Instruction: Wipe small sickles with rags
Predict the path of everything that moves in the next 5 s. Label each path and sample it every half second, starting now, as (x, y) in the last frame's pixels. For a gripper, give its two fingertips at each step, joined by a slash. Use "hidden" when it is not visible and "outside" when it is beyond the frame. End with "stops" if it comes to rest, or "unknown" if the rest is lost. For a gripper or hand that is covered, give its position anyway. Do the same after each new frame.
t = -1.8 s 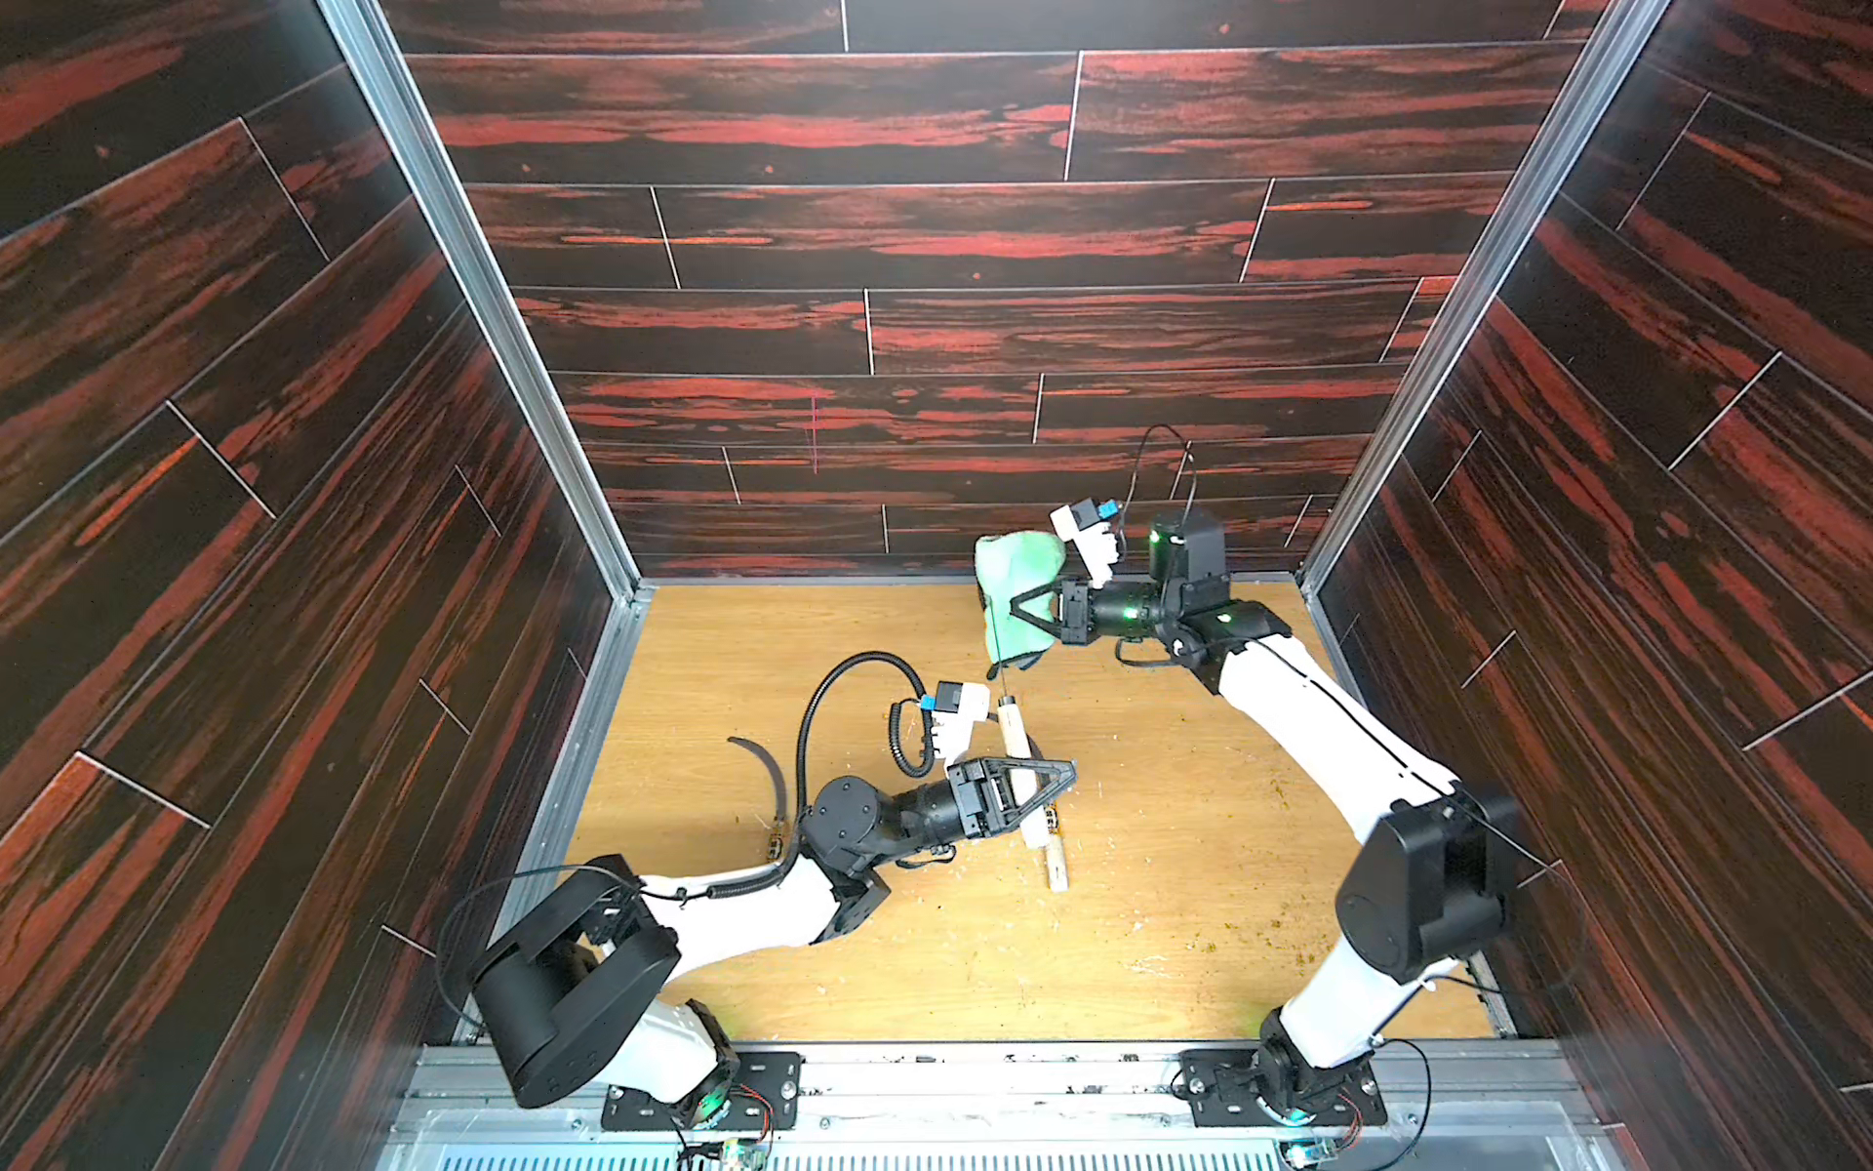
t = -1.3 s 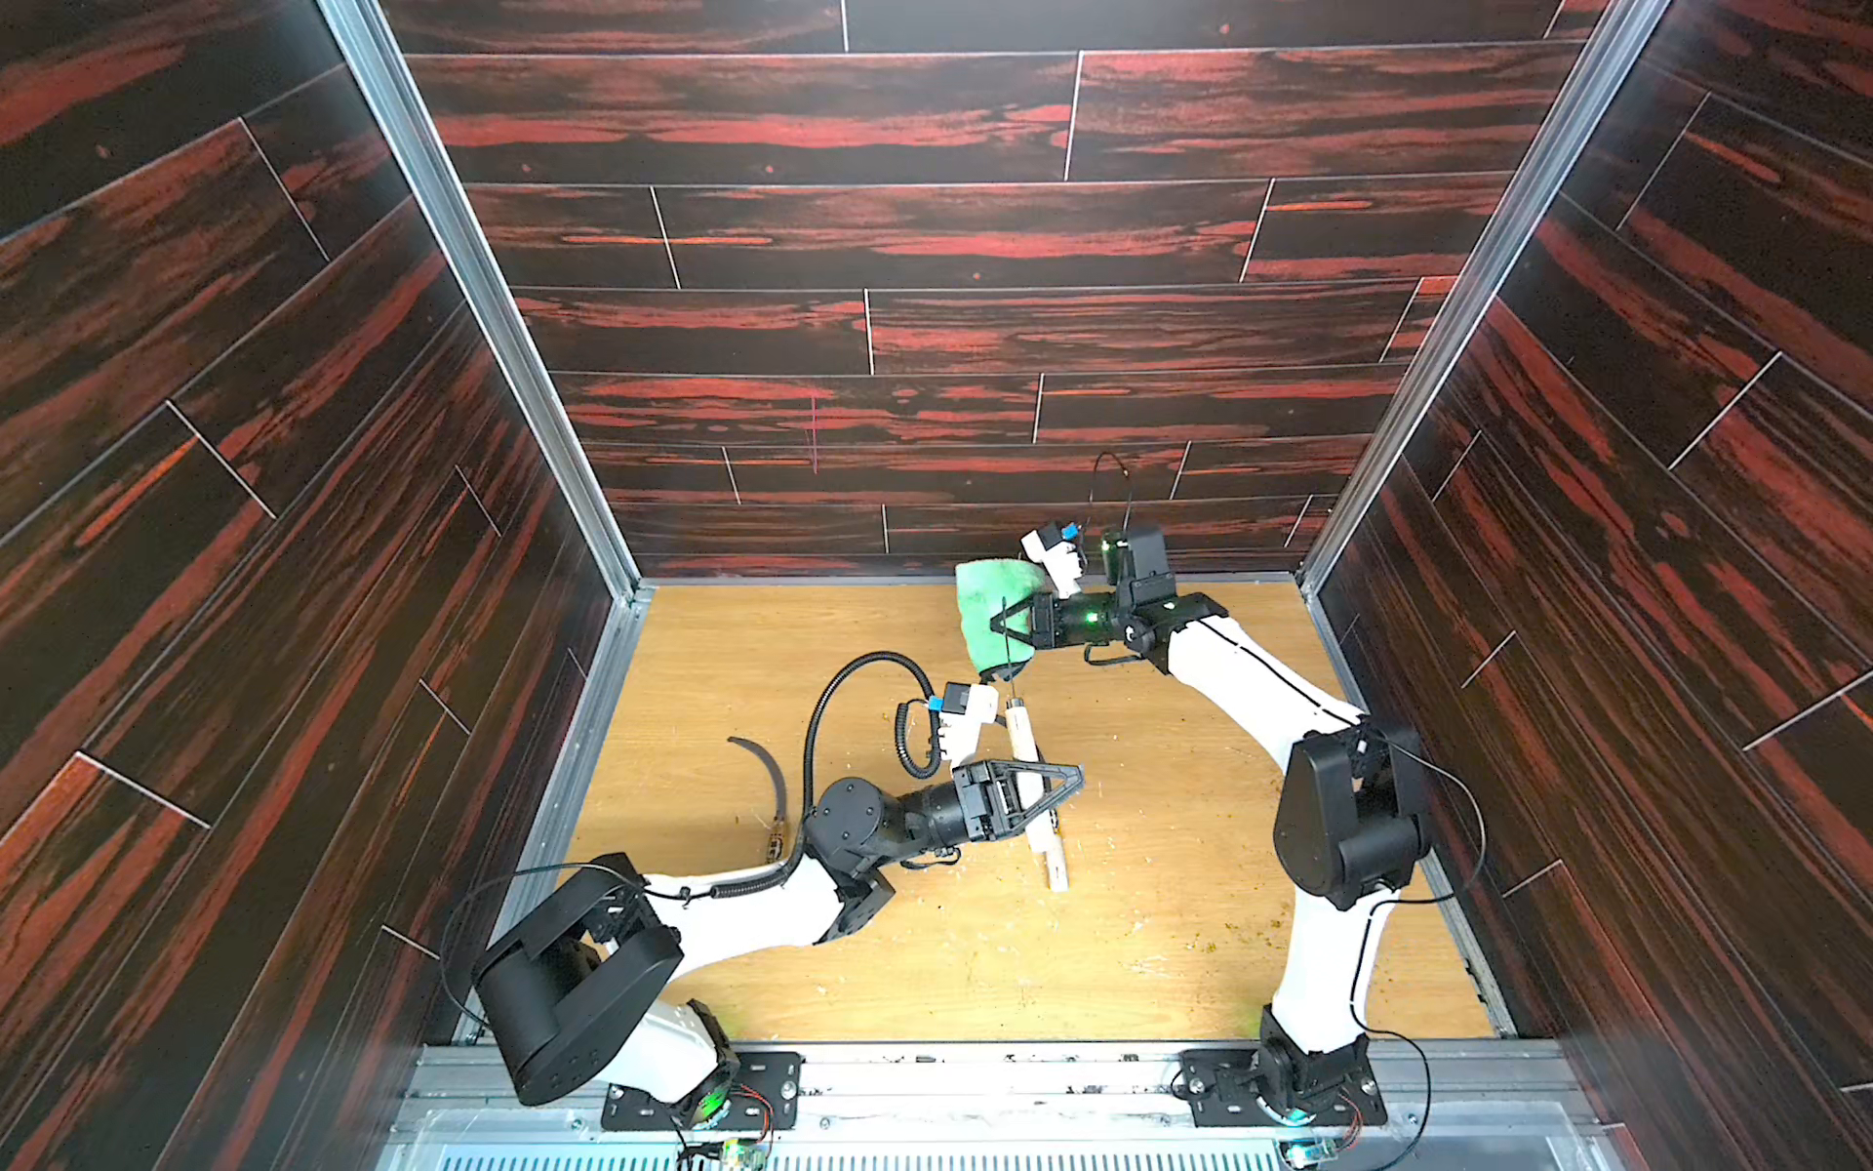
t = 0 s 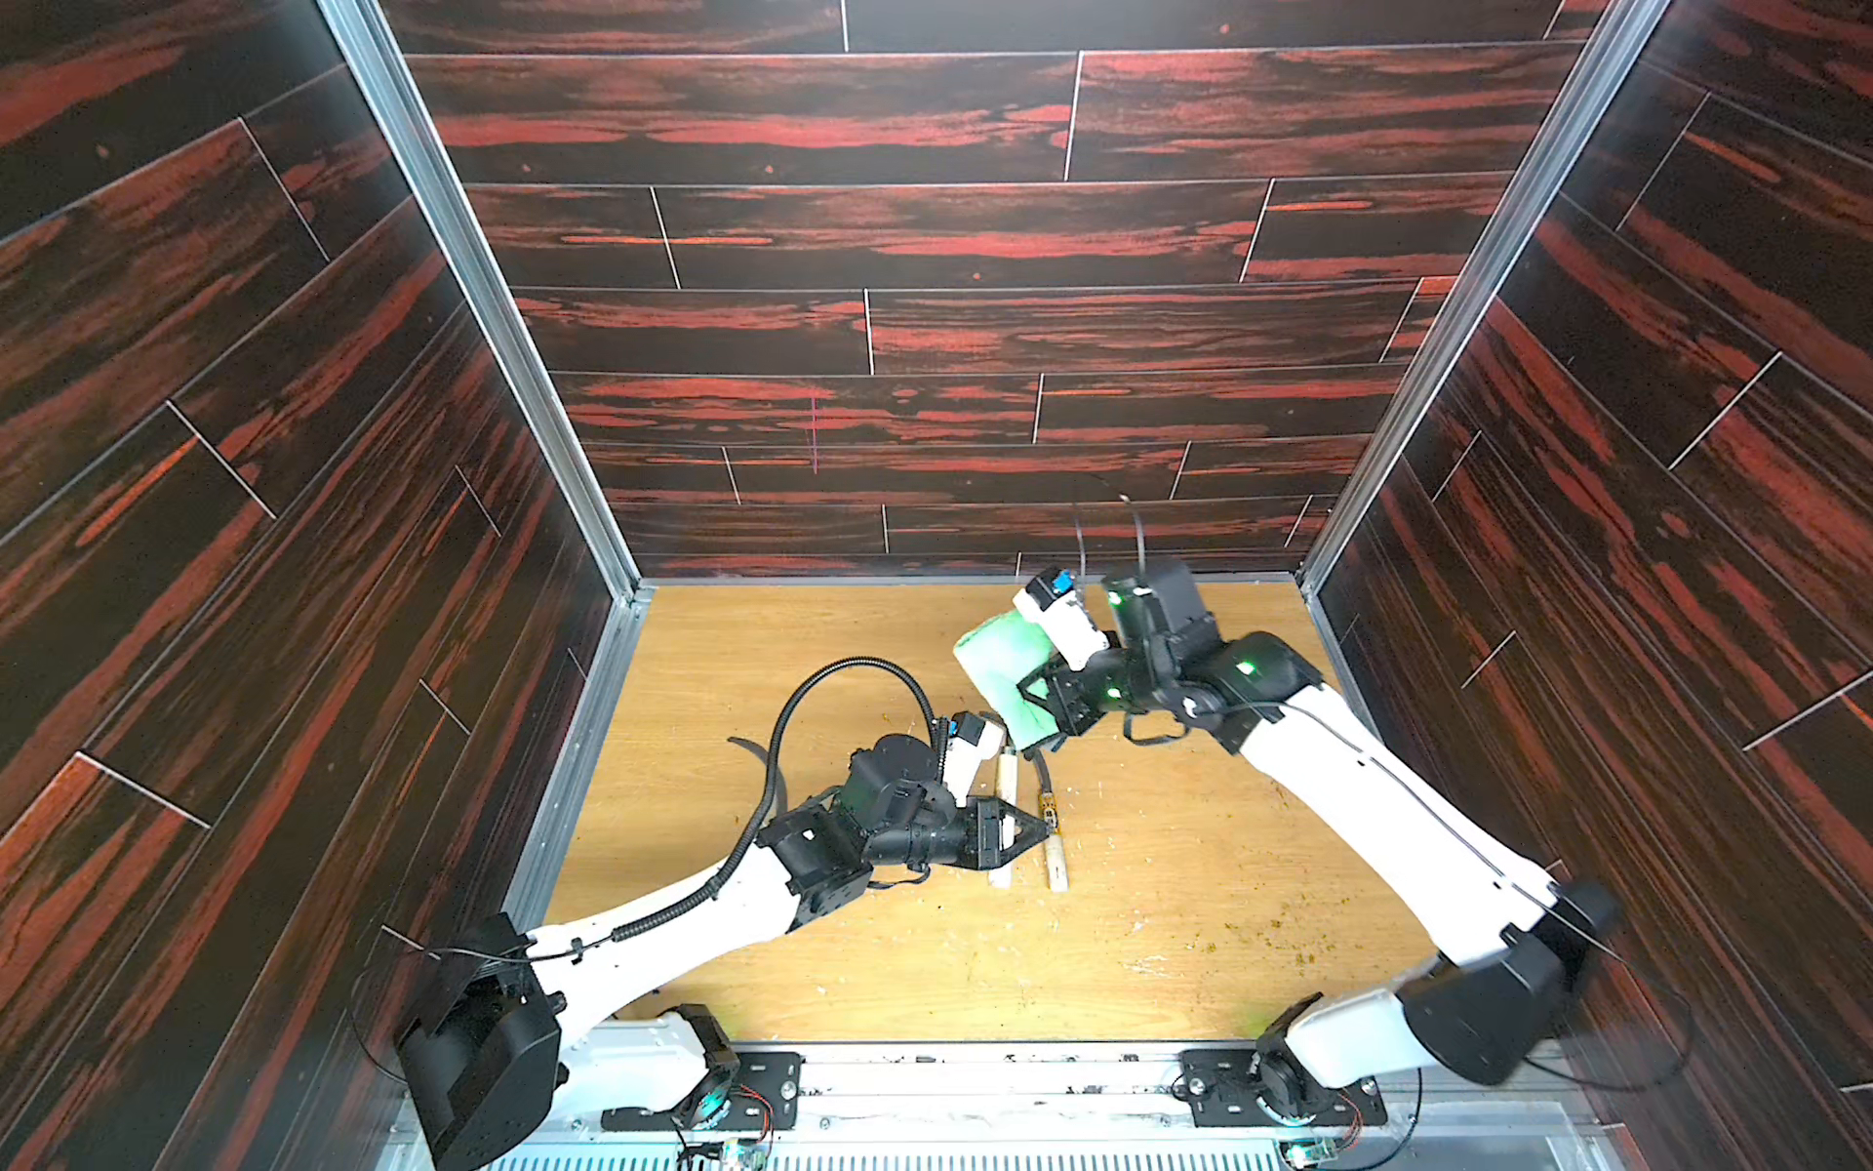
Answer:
green rag: (1010, 679) (995, 653) (986, 650) (1017, 663) (1077, 687) (1106, 717) (1116, 742) (1124, 763) (1128, 774) (1131, 784) (1133, 790)
sickle with plain wooden handle: (1007, 779) (995, 793) (992, 793) (996, 764) (991, 745) (984, 749) (976, 757) (969, 767) (971, 783) (973, 799) (975, 807)
robot's left gripper: (1038, 830)/(1049, 831) (1019, 852)/(1031, 854) (1014, 858)/(1025, 861) (1030, 828)/(1040, 835) (1020, 817)/(1031, 822) (1004, 819)/(1017, 822) (989, 829)/(1003, 831) (974, 834)/(990, 835) (980, 850)/(995, 851) (974, 869)/(989, 870) (976, 867)/(991, 868)
robot's right gripper: (1019, 689)/(1023, 686) (1002, 671)/(1006, 669) (990, 666)/(993, 665) (1003, 677)/(1006, 676) (1077, 691)/(1082, 692) (1118, 747)/(1124, 748) (1120, 756)/(1125, 757) (1131, 774)/(1136, 774) (1134, 795)/(1139, 796) stops

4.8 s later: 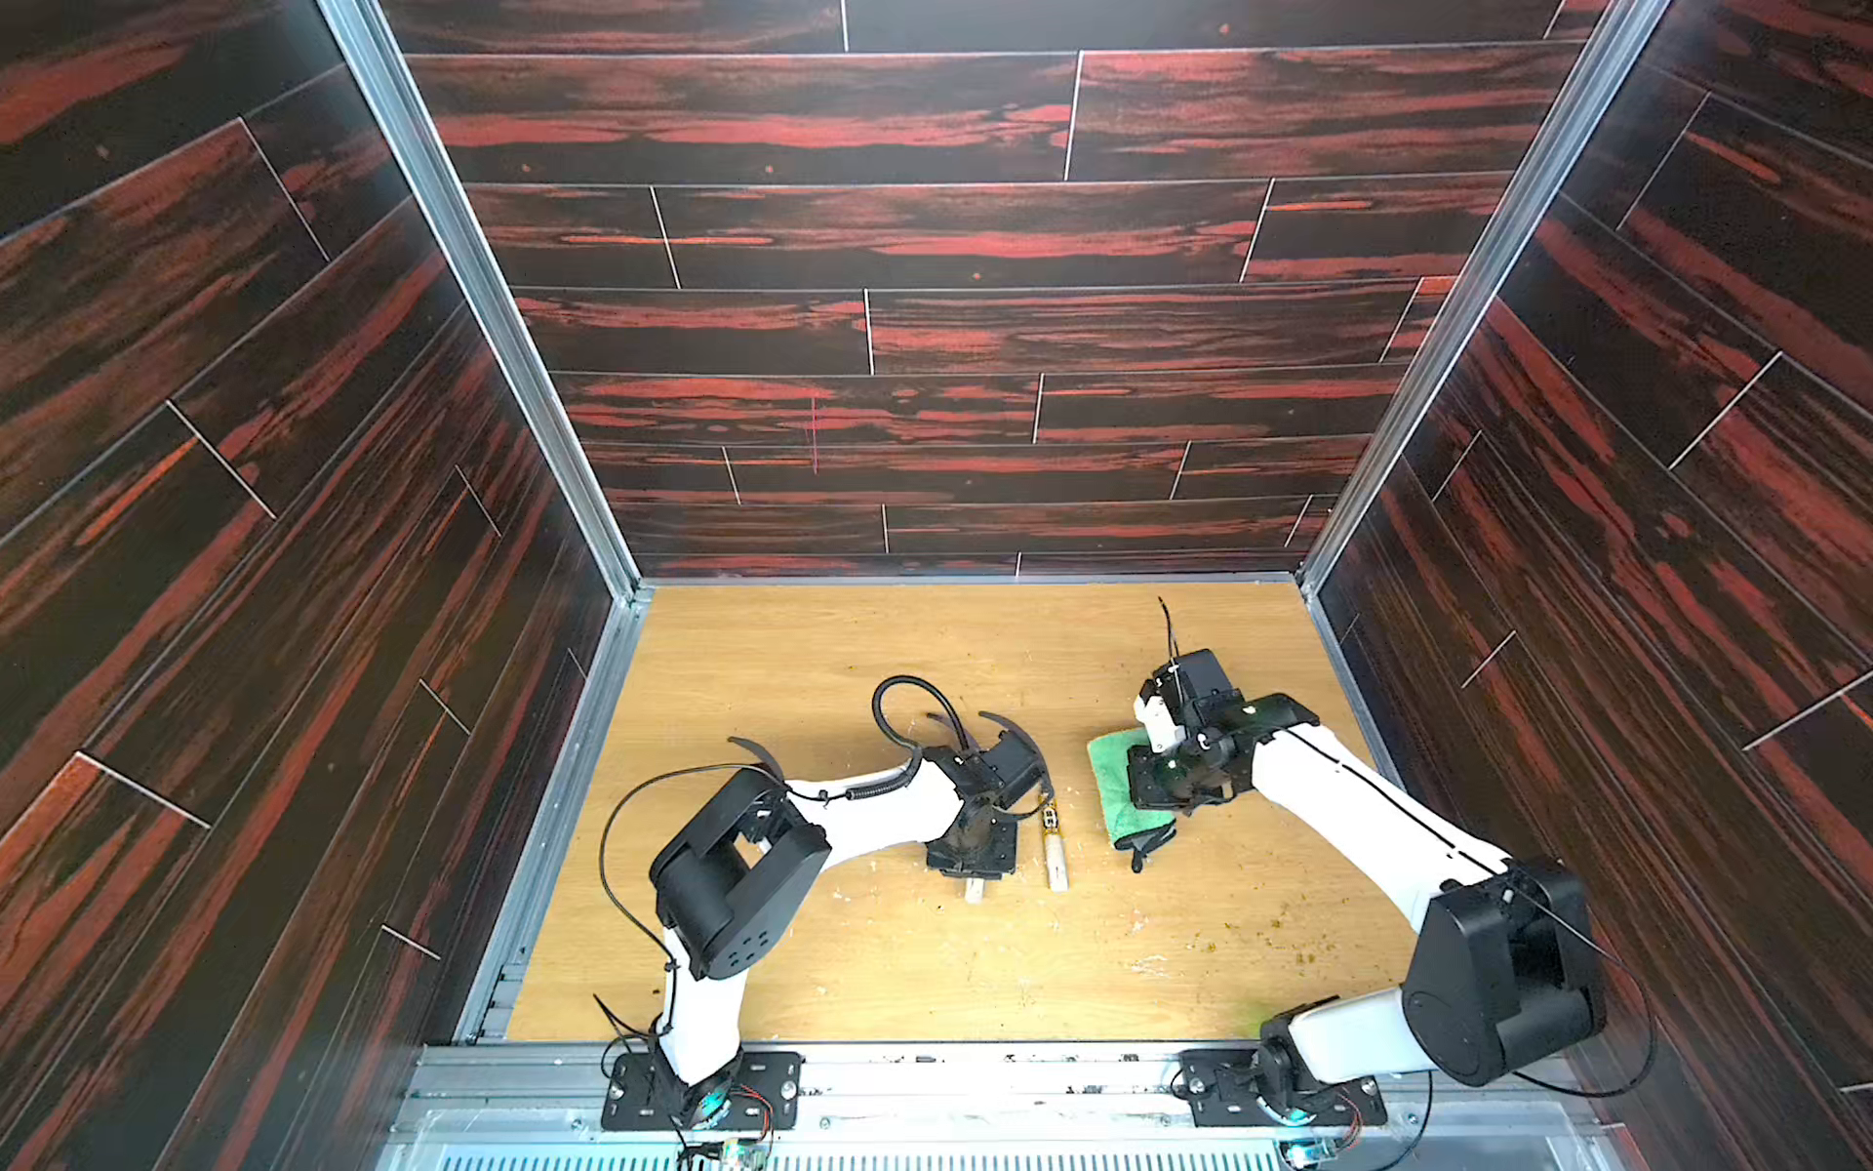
sickle with yellow-labelled handle: (776, 828) (776, 828) (776, 828) (776, 828) (776, 828) (776, 828) (776, 828) (776, 828) (785, 824) (794, 820) (885, 799)
robot's left gripper: (975, 869)/(990, 870) (978, 866)/(993, 866) (978, 866)/(994, 866) (977, 865)/(998, 865) (957, 858)/(985, 857) (895, 821)/(938, 815) (772, 887)/(819, 869) (755, 897)/(798, 875) (761, 897)/(791, 881) (779, 895)/(794, 889) (880, 845)/(896, 846)

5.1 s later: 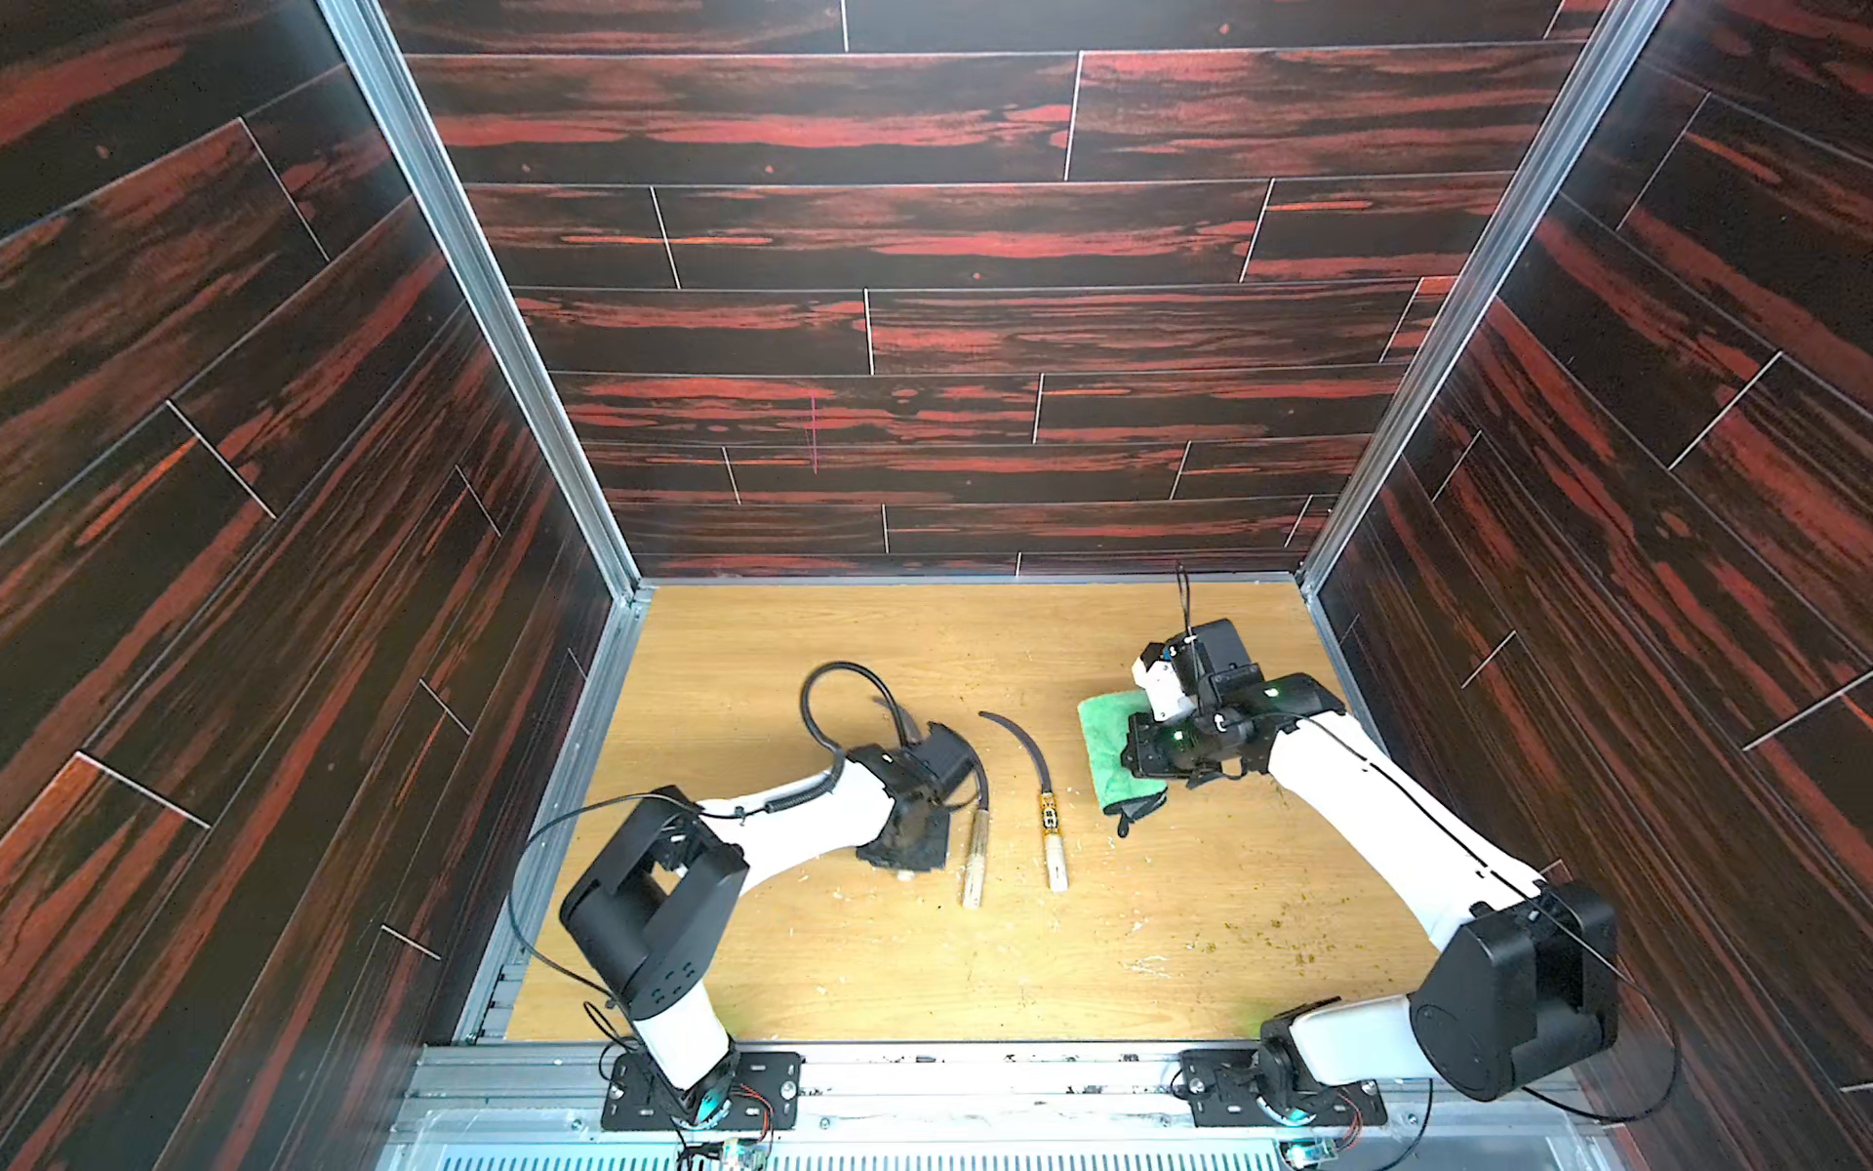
green rag: (1121, 752) (1119, 751) (1118, 749) (1118, 749) (1118, 744) (1087, 731) (1051, 726) (994, 745) (922, 796) (913, 840) (890, 858)
sickle with yellow-labelled handle: (907, 793) (928, 805) (942, 814) (942, 814) (942, 814) (940, 816) (939, 817) (927, 827) (916, 840) stops
robot's left gripper: (901, 853)/(916, 855) (915, 886)/(930, 891) (909, 887)/(926, 893) (897, 889)/(926, 898) (898, 899)/(928, 906) (904, 892)/(930, 896) (898, 902)/(921, 905) (900, 906)/(915, 908) stops
robot's right gripper: (1125, 760)/(1130, 761) (1119, 752)/(1124, 753) (1120, 756)/(1125, 756) (1121, 756)/(1126, 757) (1121, 751)/(1126, 751) (1093, 736)/(1098, 737) (1054, 732)/(1059, 732) (1016, 744)/(1021, 744) (929, 803)/(933, 802) (912, 856)/(916, 855) (896, 878)/(900, 878)

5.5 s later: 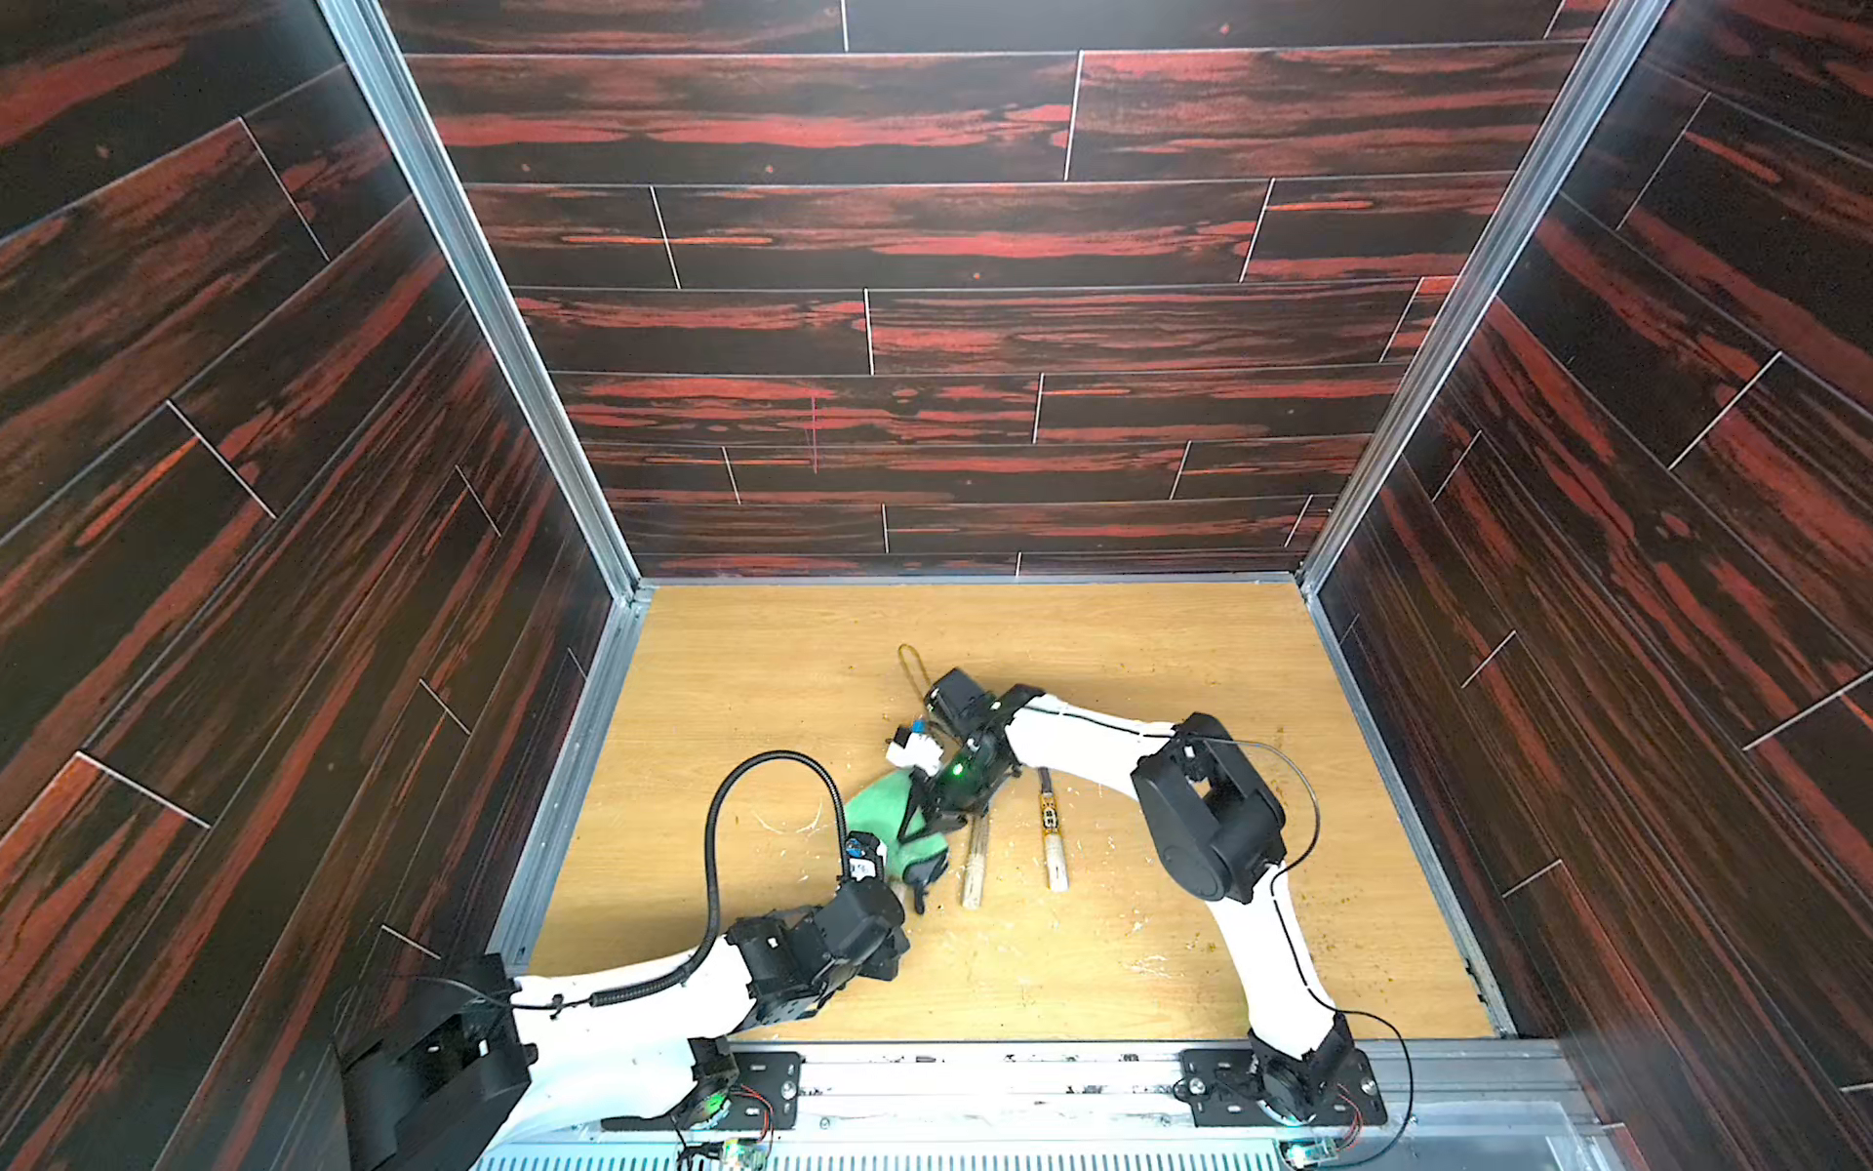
green rag: (895, 826) (917, 804) (922, 819) (910, 867) (907, 823) (925, 802) (942, 755) (960, 755) stops
robot's left gripper: (879, 919)/(894, 922) (882, 917)/(897, 920) (890, 917)/(906, 918) (887, 917)/(903, 919) (878, 917)/(893, 918) (881, 917)/(896, 918) (893, 918)/(908, 920) (887, 903)/(919, 907) (892, 892)/(922, 897) (894, 891)/(918, 894) (909, 895)/(924, 897)
robot's right gripper: (904, 841)/(908, 842) (927, 812)/(931, 812) (922, 825)/(926, 824) (908, 884)/(912, 883) (916, 832)/(920, 832) (932, 806)/(937, 806) (950, 763)/(954, 763) (967, 766)/(971, 765) (985, 760)/(989, 760) stops

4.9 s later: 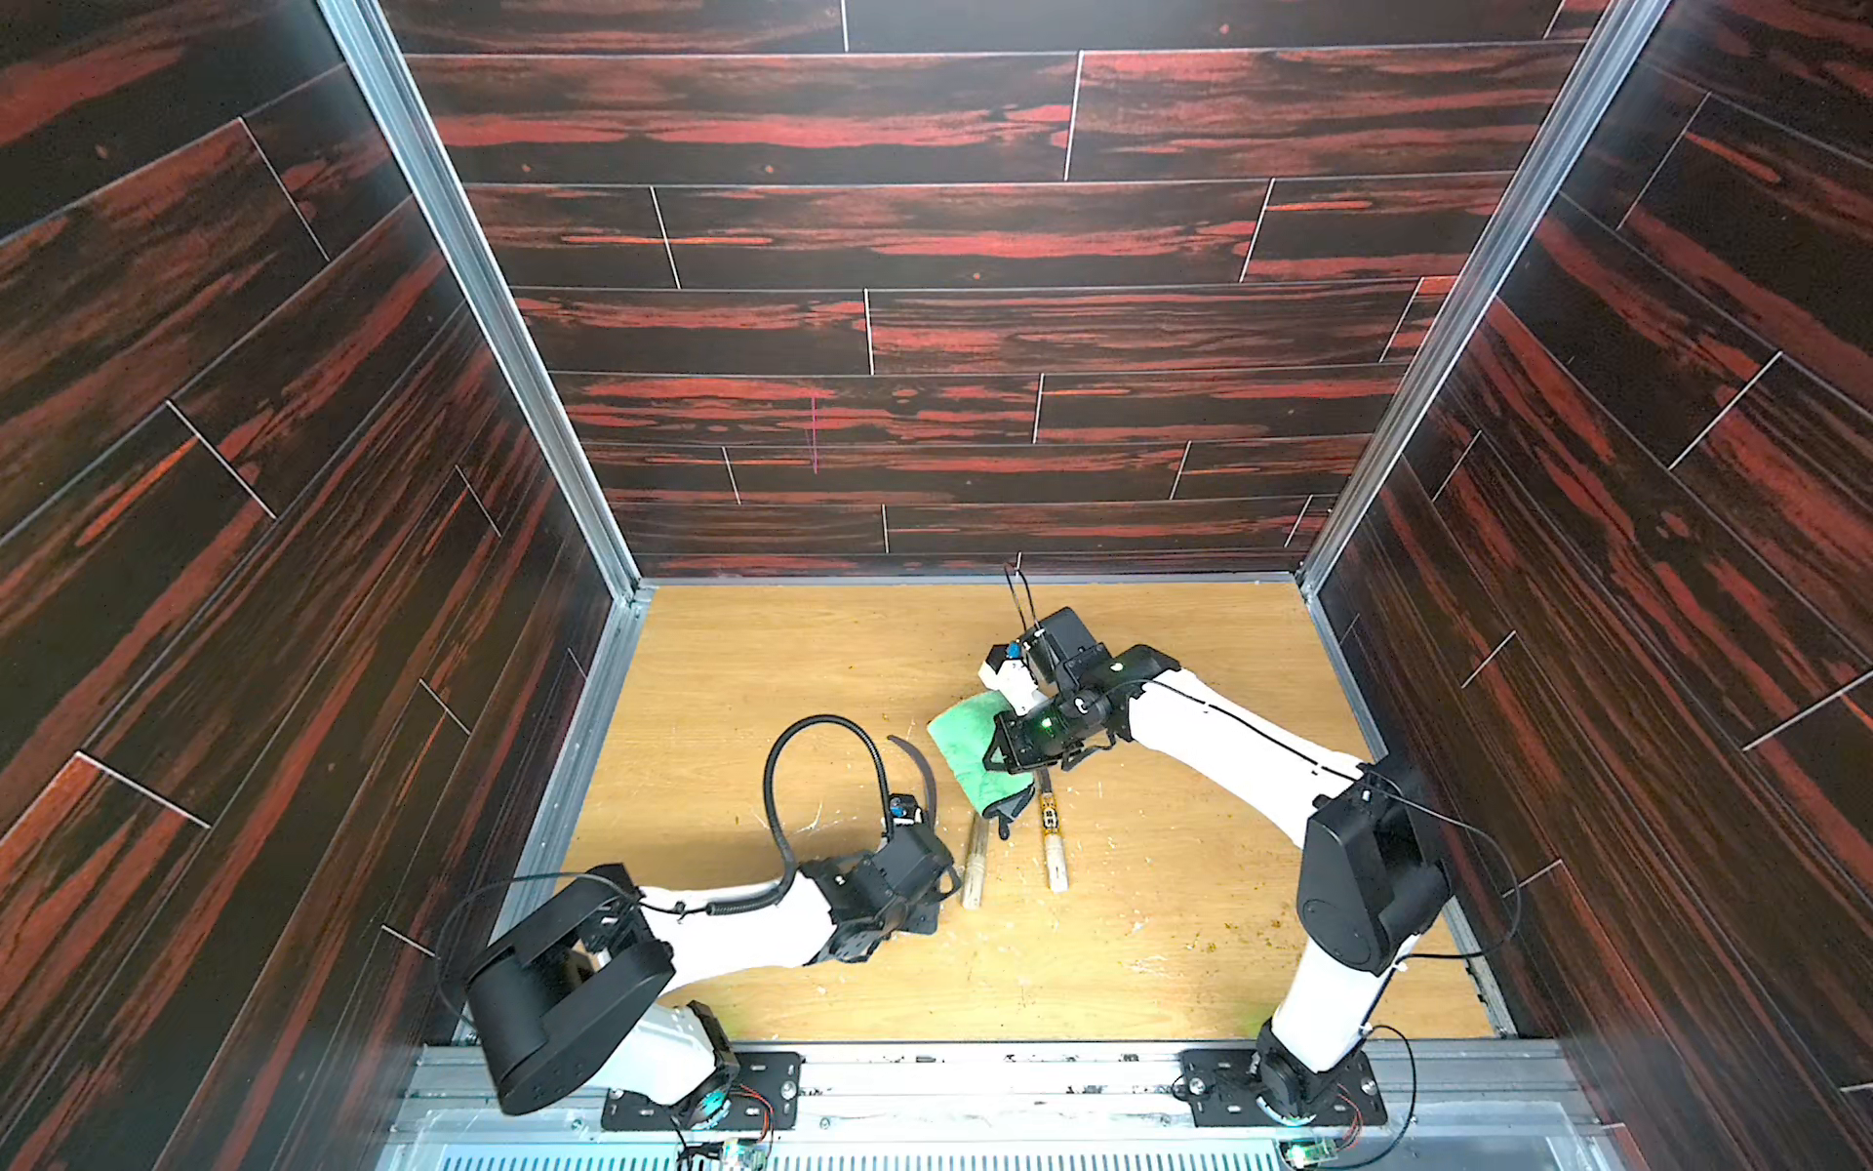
green rag: (980, 755) (934, 780) (903, 820) (888, 812) (907, 803) (929, 795) (951, 787) (964, 741) (954, 741) (930, 771) (905, 802)
sickle with yellow-labelled handle: (925, 826) (917, 848) (908, 860) (904, 850) (923, 840) (943, 830) (963, 820) (911, 849) (892, 861) stops
robot's left gripper: (910, 891)/(924, 893) (894, 927)/(909, 929) (892, 936)/(906, 938) (884, 938)/(899, 939) (888, 935)/(902, 936) (904, 939)/(918, 942) (915, 940)/(929, 945) (884, 929)/(899, 932) (873, 939)/(889, 942) (894, 940)/(909, 943) (892, 939)/(907, 941)
robot's right gripper: (988, 763)/(992, 763) (943, 789)/(947, 789) (911, 835)/(914, 834) (897, 825)/(901, 825) (877, 771)/(881, 771) (914, 778)/(918, 778) (963, 794)/(967, 794) (960, 737)/(965, 737) (956, 763)/(960, 764) (928, 825)/(933, 825) (917, 841)/(921, 842)

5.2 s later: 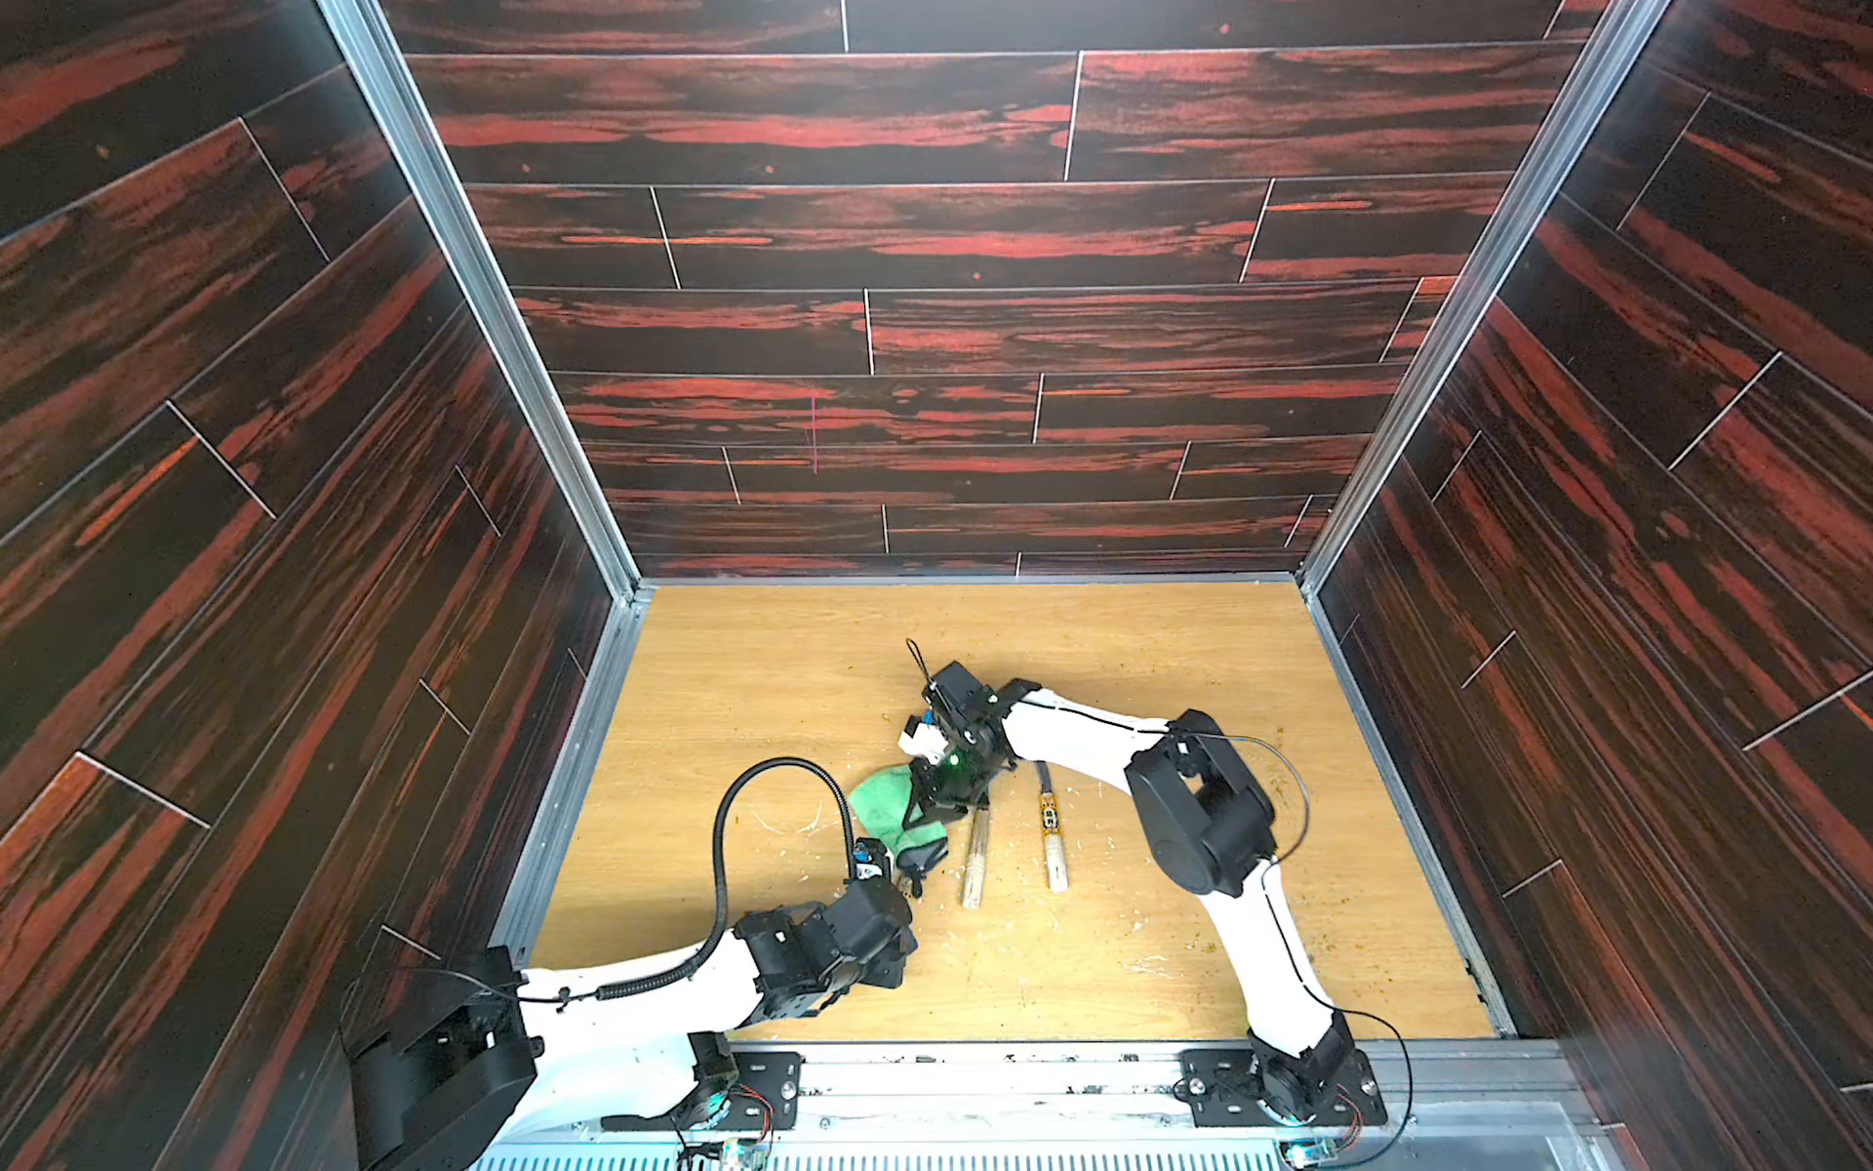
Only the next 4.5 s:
green rag: (895, 814) (887, 767) (899, 740) (944, 704) (977, 737) (979, 739) (981, 729) (987, 731) (994, 747) (992, 747)
sickle with yellow-labelled handle: (901, 864) (904, 869) (916, 869) (921, 851) (919, 811) (924, 760) (937, 745) (943, 714) (940, 683) (942, 676)
robot's left gripper: (887, 938)/(902, 940) (887, 935)/(902, 937) (897, 945)/(911, 948) (900, 927)/(914, 929) (903, 885)/(918, 887) (922, 812)/(934, 809) (947, 798)/(956, 794) (956, 771)/(963, 766) (948, 732)/(955, 727) (958, 732)/(964, 727)
robot's right gripper: (909, 826)/(913, 826) (898, 774)/(902, 775) (903, 742)/(906, 744) (944, 704)/(947, 706) (983, 746)/(986, 747) (979, 751)/(982, 752) (981, 735)/(983, 737) (979, 735)/(981, 737) (980, 773)/(982, 775) (975, 752)/(977, 753)

